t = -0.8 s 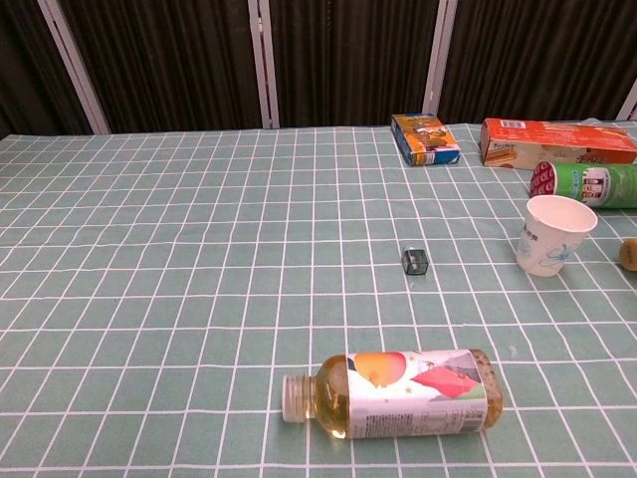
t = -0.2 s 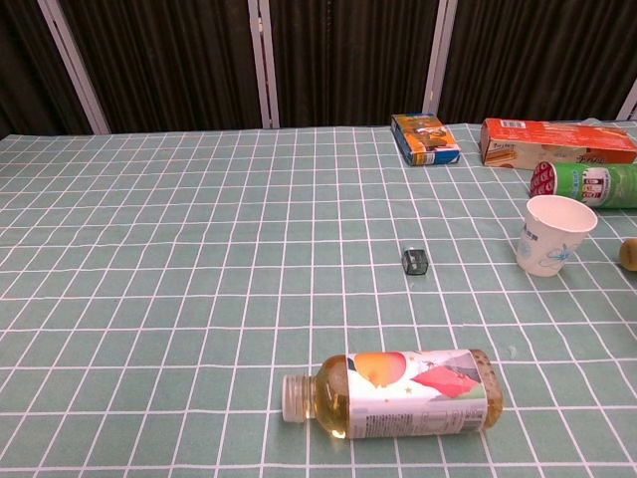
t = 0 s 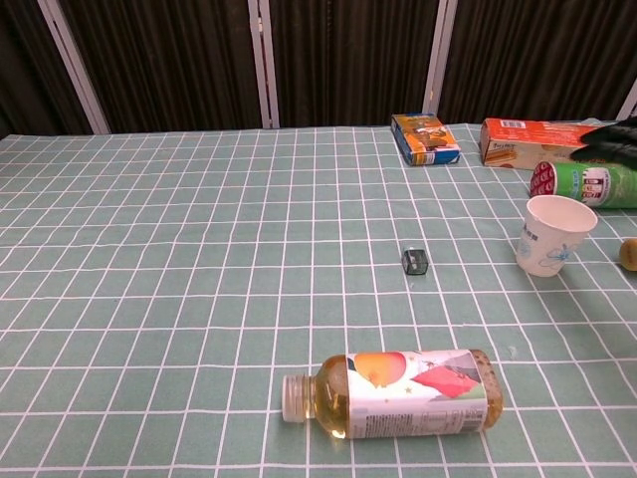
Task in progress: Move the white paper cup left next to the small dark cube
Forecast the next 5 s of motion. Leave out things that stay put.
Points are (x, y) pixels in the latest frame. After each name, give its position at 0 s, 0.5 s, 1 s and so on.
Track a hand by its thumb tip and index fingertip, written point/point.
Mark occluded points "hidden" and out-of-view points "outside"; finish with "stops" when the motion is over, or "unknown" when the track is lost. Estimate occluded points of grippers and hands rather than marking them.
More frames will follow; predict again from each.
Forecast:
white paper cup: (553, 235) (553, 235) (553, 235) (553, 235) (544, 237) (514, 250) (503, 269) (508, 282) (517, 296) (520, 302) (510, 297)
silver robot hand with black fingers: (635, 207)/(570, 155) (548, 264)/(432, 210) (572, 270)/(466, 226) (595, 277)/(501, 241) (563, 263)/(483, 227) (522, 276)/(457, 228) (512, 302)/(443, 227) (538, 312)/(443, 230) (561, 324)/(443, 255) (553, 330)/(442, 266) (538, 323)/(455, 276)

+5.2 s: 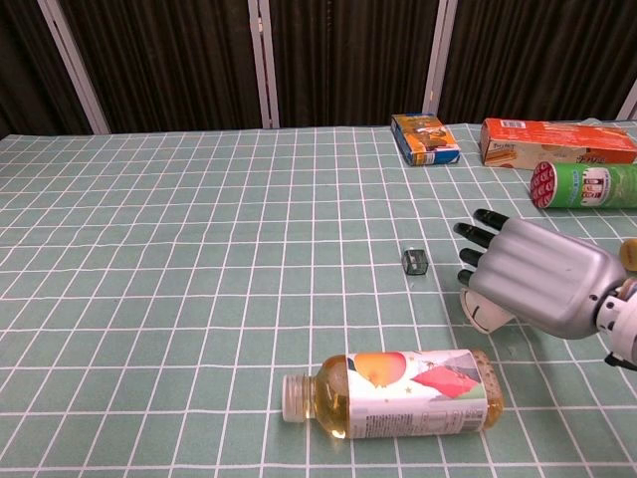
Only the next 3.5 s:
white paper cup: (506, 295) (476, 257) (426, 190) (403, 209) (405, 213) (408, 218) (417, 242) (417, 242)
silver robot hand with black fingers: (532, 321)/(460, 280) (487, 284)/(441, 233) (422, 214)/(416, 148) (395, 229)/(400, 167) (394, 232)/(403, 173) (396, 236)/(404, 180) (413, 248)/(406, 196) (448, 224)/(431, 157)

